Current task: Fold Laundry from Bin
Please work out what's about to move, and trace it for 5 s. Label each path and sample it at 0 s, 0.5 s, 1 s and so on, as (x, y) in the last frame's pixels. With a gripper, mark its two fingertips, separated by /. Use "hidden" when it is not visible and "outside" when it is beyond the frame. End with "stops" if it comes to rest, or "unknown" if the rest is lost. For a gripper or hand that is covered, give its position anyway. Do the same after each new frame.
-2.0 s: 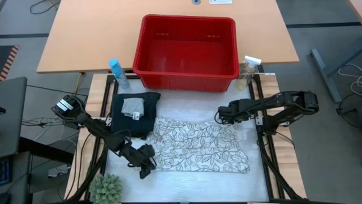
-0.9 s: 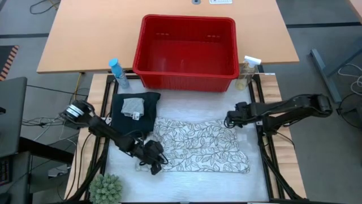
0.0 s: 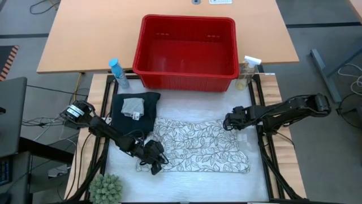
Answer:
robot's right gripper: (235, 127)/(237, 126) (240, 126)/(241, 126) (244, 117)/(244, 117) (246, 115)/(249, 114) (237, 129)/(245, 128) (245, 157)/(252, 155) (247, 166)/(254, 165) (245, 164)/(250, 163) (256, 162)/(256, 162) (263, 157)/(265, 157) (242, 162)/(247, 161)

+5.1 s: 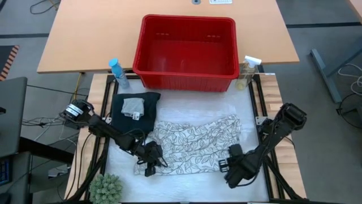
robot's left gripper: (158, 164)/(158, 165) (162, 163)/(162, 163) (171, 151)/(172, 151) (168, 163)/(168, 164) (164, 166)/(164, 167) (164, 166)/(164, 166) stops
robot's right gripper: (234, 161)/(238, 160) (238, 147)/(242, 146) (238, 145)/(244, 144) (237, 145)/(242, 144) (248, 141)/(253, 140) (238, 150)/(242, 149) (243, 154)/(246, 153) (239, 157)/(242, 156) (253, 160)/(256, 160) (236, 173)/(236, 172) (260, 171)/(261, 171)

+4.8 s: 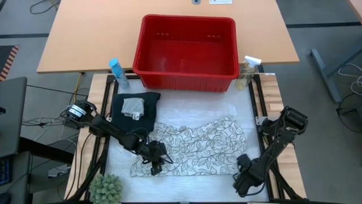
robot's right gripper: (249, 174)/(250, 174) (241, 176)/(241, 176) (251, 173)/(252, 173) (242, 172)/(242, 172) (250, 157)/(251, 157) (235, 151)/(235, 151) (249, 150)/(249, 150) (240, 153)/(241, 152) (253, 152)/(254, 152) (244, 146)/(244, 146) (256, 144)/(257, 144)

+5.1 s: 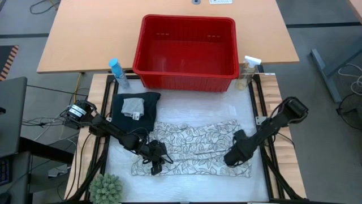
robot's right gripper: (252, 145)/(252, 145) (238, 156)/(242, 154) (237, 158)/(240, 156) (234, 166)/(236, 164) (242, 158)/(245, 155) (239, 156)/(243, 152) (237, 158)/(241, 154) (236, 161)/(237, 160) (235, 160)/(237, 157) (232, 157)/(236, 151) (235, 155)/(236, 154)

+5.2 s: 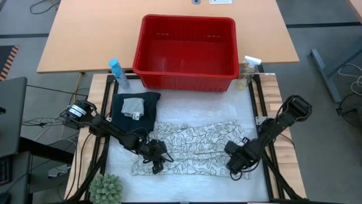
robot's left gripper: (165, 162)/(165, 162) (170, 167)/(170, 167) (184, 131)/(184, 132) (166, 107)/(166, 112) (167, 113)/(166, 118) (166, 120)/(164, 124) (165, 123)/(163, 128) (163, 125)/(163, 125) (161, 121)/(161, 121) (160, 122)/(160, 122) (171, 117)/(172, 123)
robot's right gripper: (235, 156)/(236, 156) (233, 153)/(234, 152) (225, 142)/(228, 137) (225, 128)/(227, 122) (224, 120)/(224, 114) (223, 121)/(222, 115) (221, 119)/(221, 114) (222, 120)/(223, 114) (222, 120)/(222, 115) (218, 118)/(218, 113) (217, 118)/(217, 114)

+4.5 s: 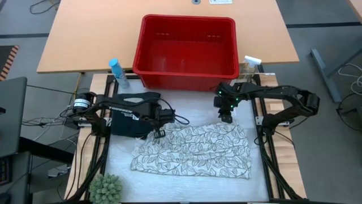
white leaf-patterned cloth: (193, 151) (194, 150) (194, 150) (194, 150) (194, 148) (194, 147) (194, 147) (193, 144) (192, 143) (190, 145) (190, 146)
robot's left gripper: (160, 122)/(160, 122) (171, 117)/(172, 123) (180, 115)/(180, 121) (185, 119)/(184, 125) (183, 118)/(182, 124) (181, 110)/(181, 116) (181, 111)/(181, 117) (173, 111)/(173, 111) (173, 113)/(173, 113) (172, 117)/(172, 117) (173, 120)/(173, 120)
robot's right gripper: (218, 118)/(218, 113) (217, 118)/(217, 114) (216, 118)/(216, 114) (215, 118)/(216, 114) (215, 119)/(215, 115) (215, 119)/(216, 115) (215, 122)/(216, 118) (215, 124)/(215, 121) (215, 128)/(216, 124) (217, 138)/(217, 138) (222, 127)/(222, 126)

